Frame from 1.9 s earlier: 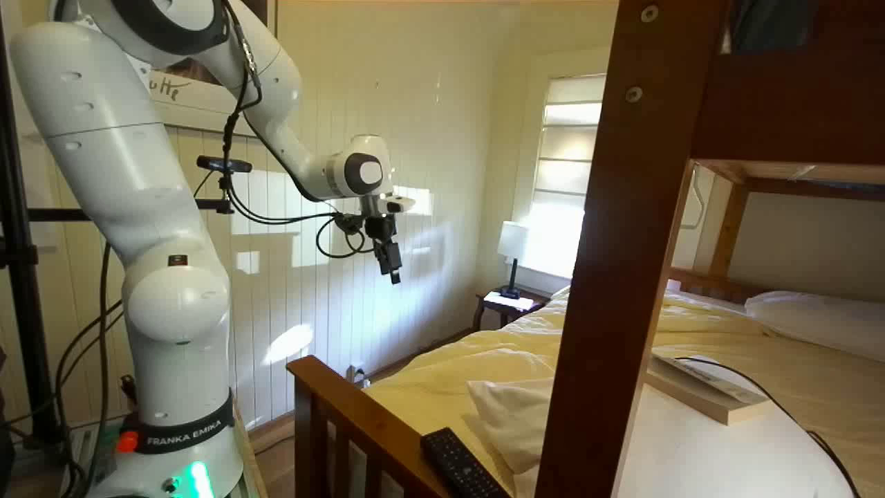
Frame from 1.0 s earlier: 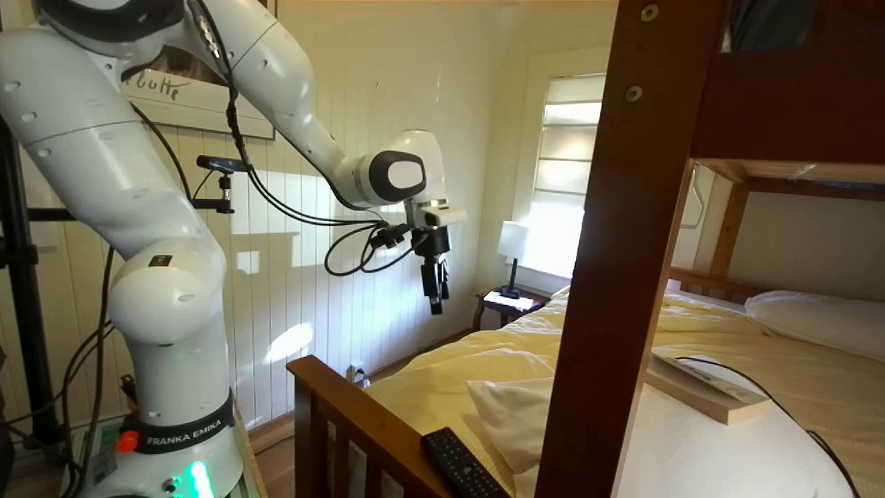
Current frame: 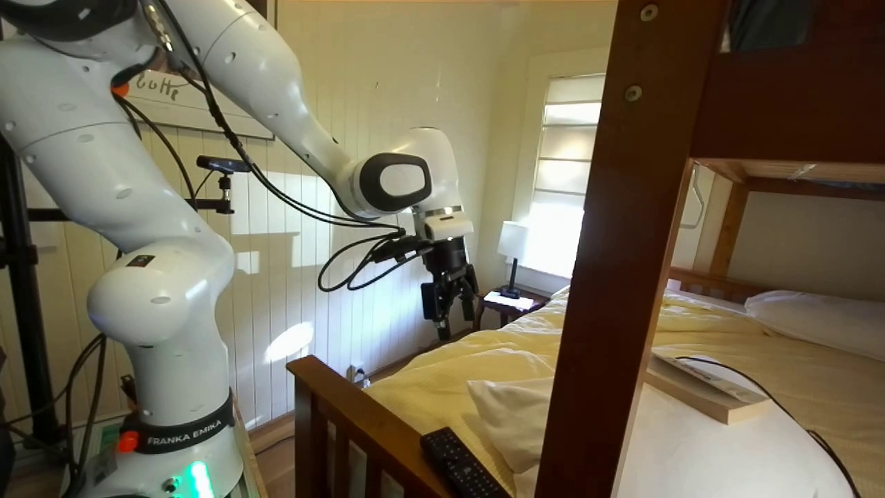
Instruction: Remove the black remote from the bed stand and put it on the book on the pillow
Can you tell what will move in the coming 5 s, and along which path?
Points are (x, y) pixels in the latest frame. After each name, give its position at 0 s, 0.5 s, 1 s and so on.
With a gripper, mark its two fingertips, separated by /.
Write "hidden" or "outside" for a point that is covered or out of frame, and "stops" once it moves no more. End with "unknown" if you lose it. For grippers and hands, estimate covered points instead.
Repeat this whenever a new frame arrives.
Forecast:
black remote control: (465, 469) (465, 469) (465, 469) (465, 469) (465, 469) (465, 469) (465, 469) (465, 469) (465, 469) (469, 469) (486, 427)
gripper: (448, 340)/(471, 322) (455, 380)/(497, 363) (444, 407)/(499, 395) (440, 410)/(495, 400) (427, 426)/(481, 419) (428, 443)/(479, 431) (435, 451)/(480, 433) (436, 461)/(479, 441) (433, 469)/(477, 449) (443, 472)/(472, 458) (459, 440)/(483, 424)

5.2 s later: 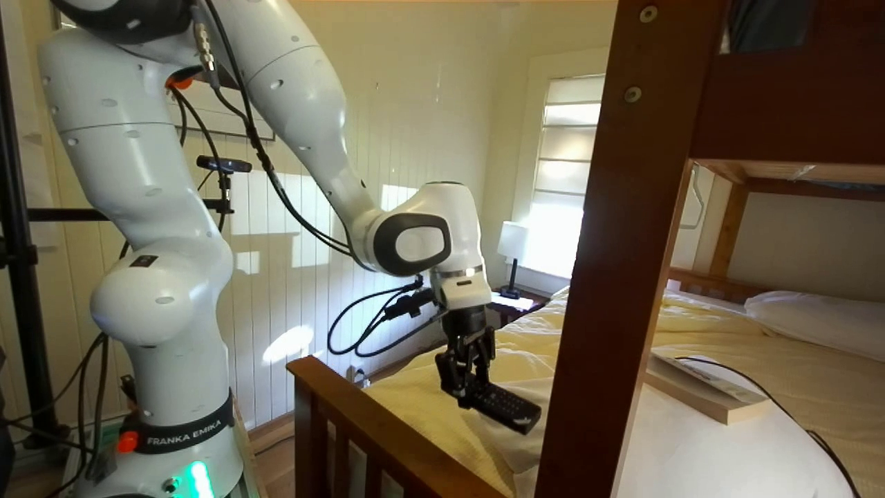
black remote control: (495, 403) (472, 368) (496, 338) (534, 311) (578, 306) (586, 302) (622, 303) (650, 310) (685, 322) (695, 334) (706, 346)
gripper: (467, 406)/(484, 389) (449, 368)/(459, 354) (457, 367)/(467, 353) (519, 315)/(526, 299) (557, 313)/(565, 299) (582, 310)/(595, 294) (600, 318)/(614, 302) (615, 317)/(634, 301) (664, 329)/(683, 309) (672, 340)/(693, 320) (677, 350)/(698, 331)

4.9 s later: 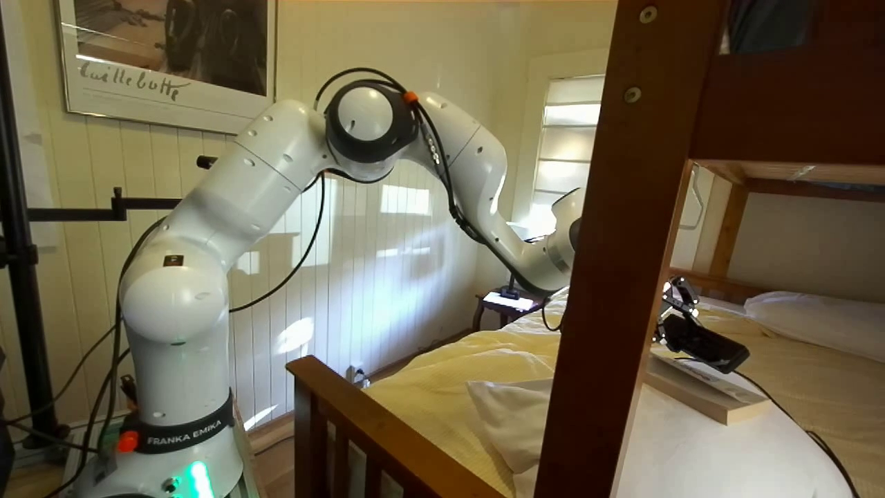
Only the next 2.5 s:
black remote control: (704, 343) (711, 355) (711, 368) (711, 384) stops
gripper: (676, 348)/(697, 328) (681, 359)/(702, 339) (680, 374)/(700, 355) (673, 377)/(703, 349) (636, 346)/(661, 317) (537, 300)/(553, 277)

